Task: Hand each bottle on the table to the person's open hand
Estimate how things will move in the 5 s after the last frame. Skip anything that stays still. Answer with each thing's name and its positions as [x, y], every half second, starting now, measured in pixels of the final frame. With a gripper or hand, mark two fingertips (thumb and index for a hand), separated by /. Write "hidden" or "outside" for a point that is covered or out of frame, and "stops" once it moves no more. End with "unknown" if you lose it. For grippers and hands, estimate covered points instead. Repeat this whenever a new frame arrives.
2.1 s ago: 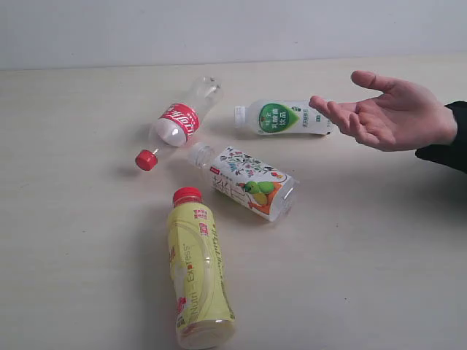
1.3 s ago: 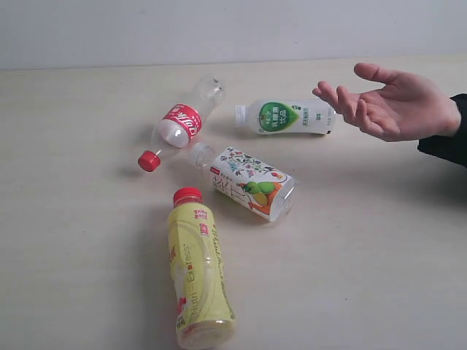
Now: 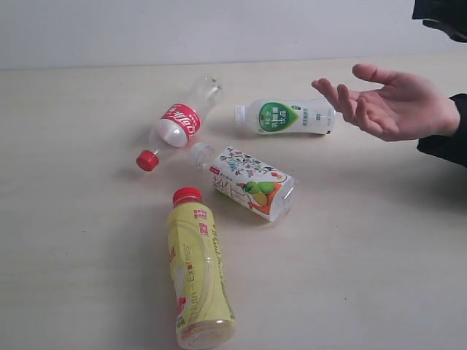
yellow bottle with red cap: [199, 269] [199, 269] [199, 269] [199, 269] [199, 269] [199, 269] [205, 270] [210, 265] [222, 241] [283, 135] [405, 101]
person's hand: [353, 70]/[312, 84] [342, 87]/[305, 104] [342, 87]/[306, 105] [341, 87]/[308, 106] [341, 87]/[309, 106] [343, 89]/[311, 107] [343, 88]/[312, 107] [344, 84]/[313, 108] [344, 85]/[315, 108] [346, 87]/[318, 105] [360, 82]/[318, 101]
robot's right gripper: [426, 16]/[427, 16] outside [421, 119]/[421, 119] [249, 150]/[249, 150] [212, 228]/[221, 222] [171, 262]/[219, 233] [167, 275]/[217, 244] [175, 282]/[221, 252] [184, 282]/[223, 253] [256, 125]/[302, 102] [363, 115]/[411, 105]

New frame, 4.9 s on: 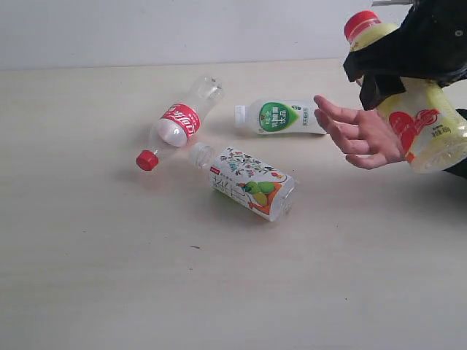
yellow bottle with red cap: [409, 93] [388, 131] [386, 128] [367, 125] [410, 59] hidden hidden hidden hidden hidden hidden
person's hand: [359, 80]/[315, 98] [365, 91]/[328, 111] [363, 89]/[326, 109] [352, 86]/[305, 111] [387, 26]/[351, 36] outside outside [338, 85]/[293, 119] [334, 95]/[294, 126] [335, 93]/[294, 122] [336, 92]/[294, 122]
robot's right gripper: [364, 104]/[413, 94] [349, 141]/[393, 131] [346, 138]/[390, 128] [340, 138]/[395, 125] [360, 54]/[400, 45] outside outside outside outside outside [411, 27]/[412, 27]

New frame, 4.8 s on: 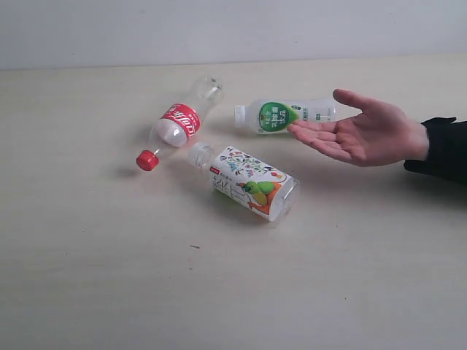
clear bottle with fruit label: [247, 181] [247, 181] [247, 181] [247, 181] [247, 181] [247, 181] [294, 141] [342, 101] [352, 123] [352, 137] [352, 135]
person's hand: [334, 93]/[293, 122] [339, 90]/[294, 122] [337, 97]/[295, 125] [337, 98]/[295, 125] [338, 100]/[296, 124] [338, 101]/[296, 123] [339, 100]/[297, 121] [341, 99]/[297, 119] [344, 91]/[298, 120] [345, 87]/[298, 120] [345, 84]/[297, 118]
robot's right gripper: outside [342, 49]/[346, 48] [254, 140]/[277, 107] [222, 189]/[247, 141] [234, 208]/[261, 159] [241, 215]/[264, 174] [249, 211]/[268, 182] [319, 100]/[357, 88] [328, 153]/[365, 143] [330, 162]/[365, 151] [322, 162]/[372, 147]

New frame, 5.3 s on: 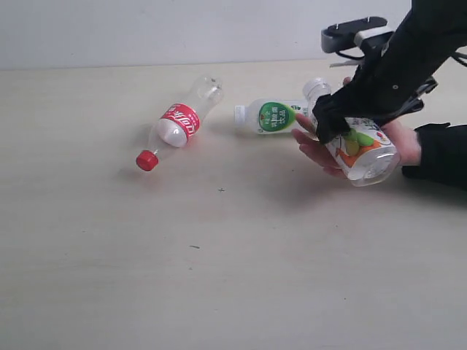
clear bottle with fruit label: [352, 134] [386, 106] hidden hidden hidden hidden hidden hidden hidden hidden hidden
person's hand: [346, 79]/[297, 116] [377, 47]/[326, 79] outside outside outside [442, 2]/[428, 20] [374, 65]/[341, 85] [333, 102]/[288, 124] stops
robot's right gripper: [321, 141]/[372, 126] [365, 26]/[405, 18] [453, 125]/[453, 125] [461, 187]/[461, 187] outside outside stops

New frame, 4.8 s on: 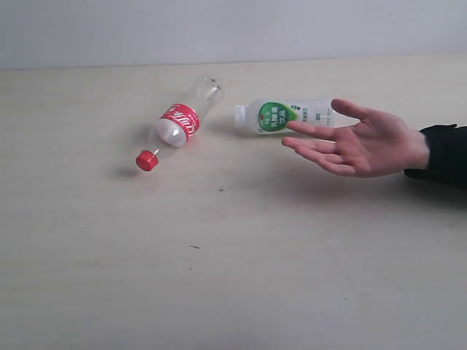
clear cola bottle with red label: [182, 121] [182, 121] [182, 121] [182, 121] [182, 121] [182, 121] [168, 59] [238, 64] [314, 86] [334, 118] [345, 133]
person's hand: [332, 104]/[287, 125] [332, 104]/[287, 125] [332, 106]/[286, 127] [331, 107]/[286, 128] [331, 108]/[286, 130] [331, 108]/[285, 130] [331, 109]/[286, 131] [339, 109]/[287, 131] [341, 107]/[287, 130] [345, 108]/[287, 133] [348, 109]/[289, 138]
robot's left gripper: outside [50, 43]/[87, 50] [146, 62]/[184, 73] [167, 83]/[204, 99] [171, 100]/[207, 117] [172, 116]/[206, 132] [158, 73]/[187, 88] [256, 60]/[242, 100] [333, 59]/[296, 94] [350, 110]/[312, 135] [353, 125]/[317, 149]

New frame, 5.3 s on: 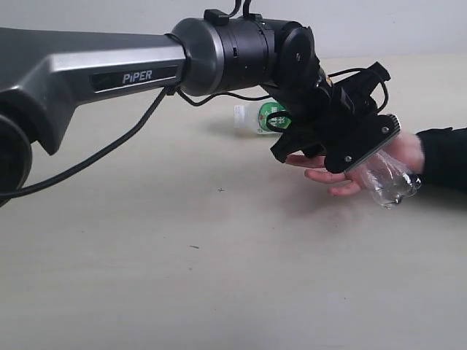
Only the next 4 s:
person's hand: [350, 109]/[290, 141] [353, 109]/[295, 144] [355, 109]/[298, 147] [355, 109]/[299, 147] [355, 107]/[299, 147] [356, 105]/[300, 145] outside outside outside
robot's left gripper: [368, 127]/[333, 153] [372, 129]/[336, 157] [378, 123]/[333, 160] [381, 117]/[337, 156] [381, 115]/[338, 156] [383, 102]/[340, 146] [388, 57]/[353, 115] outside/[292, 64] outside/[259, 32]

